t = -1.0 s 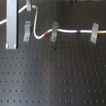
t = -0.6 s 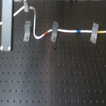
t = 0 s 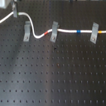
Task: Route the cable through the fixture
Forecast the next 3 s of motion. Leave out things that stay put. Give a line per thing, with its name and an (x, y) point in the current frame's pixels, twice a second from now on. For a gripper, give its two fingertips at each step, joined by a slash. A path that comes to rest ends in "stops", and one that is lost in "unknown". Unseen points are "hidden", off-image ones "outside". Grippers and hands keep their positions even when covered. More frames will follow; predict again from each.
robot gripper: (15, 17)/(17, 16) (16, 19)/(18, 18) (15, 19)/(17, 18) (14, 19)/(16, 18) (13, 20)/(15, 18) (15, 24)/(16, 22) (16, 28)/(18, 27)

